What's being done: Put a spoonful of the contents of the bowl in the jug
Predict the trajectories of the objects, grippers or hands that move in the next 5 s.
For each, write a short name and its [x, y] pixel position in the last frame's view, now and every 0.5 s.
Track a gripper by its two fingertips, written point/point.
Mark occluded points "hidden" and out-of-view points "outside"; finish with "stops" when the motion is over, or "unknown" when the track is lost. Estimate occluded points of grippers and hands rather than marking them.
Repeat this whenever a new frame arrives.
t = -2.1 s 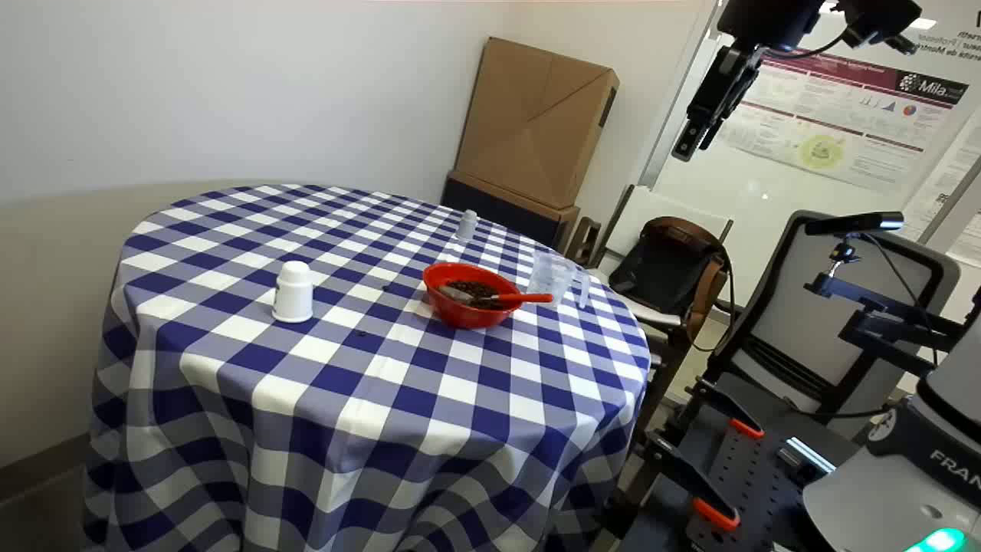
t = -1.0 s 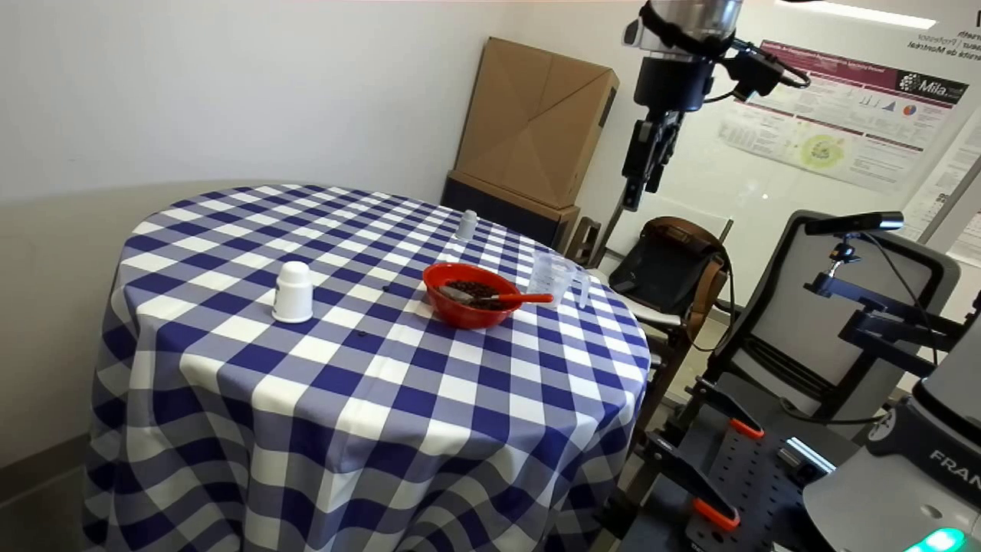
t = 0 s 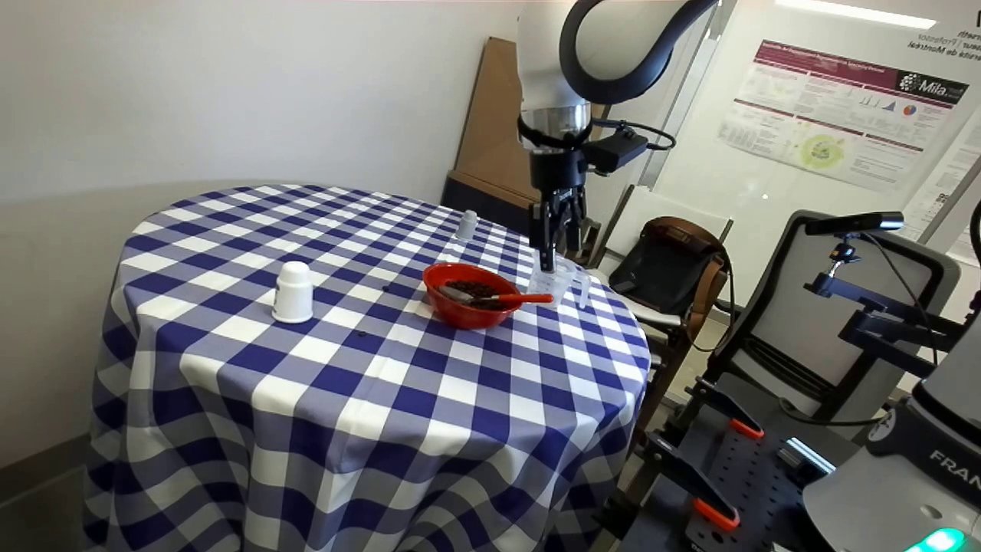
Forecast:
gripper: [571, 249]/[548, 270] [554, 262]/[531, 285] [553, 274]/[531, 298] [546, 288]/[527, 309] [536, 302]/[531, 309] [535, 302]/[530, 308] [538, 293]/[534, 300] [545, 272]/[543, 281] [543, 277]/[542, 287] [545, 290]/[545, 300] [546, 297]/[547, 307]

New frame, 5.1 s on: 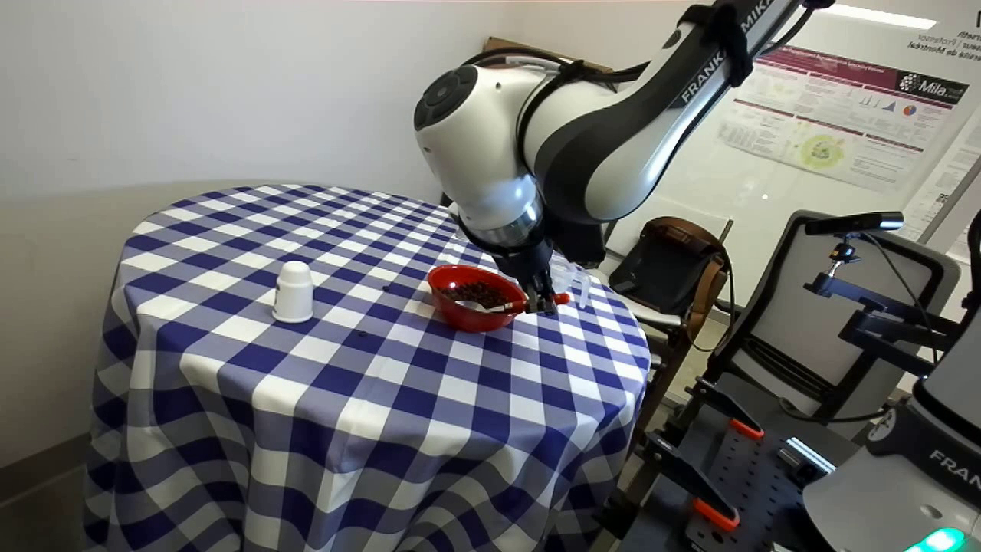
metal spoon with red handle: [510, 305] [509, 308] [507, 311] [503, 304] [500, 296] [499, 288] [500, 277] [513, 264] [529, 252] [554, 247] [581, 248]
gripper: [547, 299]/[548, 309] [549, 306]/[549, 315] [543, 311]/[542, 319] [537, 310]/[535, 318] [538, 300]/[535, 306] [542, 298]/[539, 303] [539, 286]/[535, 291] [547, 272]/[543, 277] [567, 266]/[562, 269] [591, 260]/[586, 263] [616, 261]/[611, 263]

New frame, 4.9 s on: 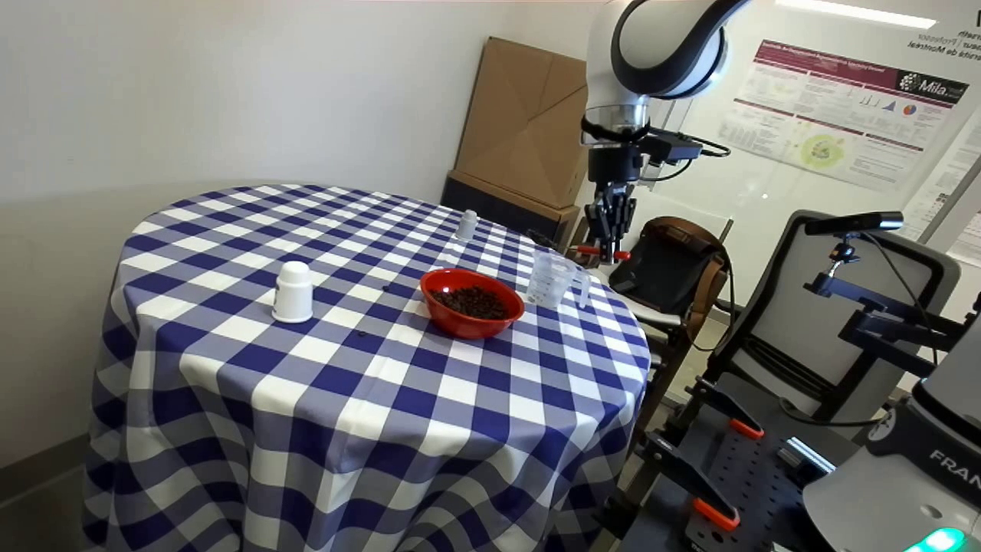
metal spoon with red handle: [576, 248] [589, 248] [591, 248] [595, 249] [602, 250] [614, 250] [613, 247] [610, 242] stops
gripper: [611, 261]/[606, 263] [625, 261]/[619, 263] [625, 261]/[619, 263] [626, 261]/[621, 263] [635, 261]/[629, 264] [646, 260]/[641, 263] [646, 254]/[640, 258] [643, 250]/[638, 255] stops

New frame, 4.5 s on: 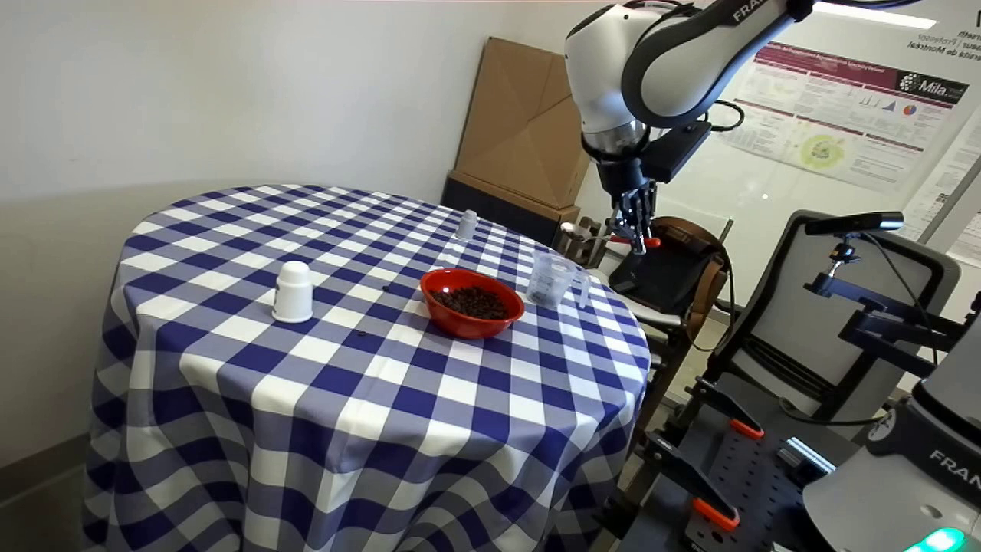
metal spoon with red handle: [609, 238] [608, 235] [607, 230] [605, 224] [586, 224] [541, 231] [514, 255] [504, 274] [494, 293] [487, 305] [487, 305]
gripper: [643, 244]/[638, 250] [641, 242]/[636, 249] [641, 233]/[636, 240] [643, 227]/[638, 235] [627, 226]/[622, 234] [578, 235]/[574, 244] [559, 263]/[556, 272] [557, 292]/[555, 301] [535, 305]/[533, 313] [526, 293]/[517, 316] [544, 237]/[518, 264]

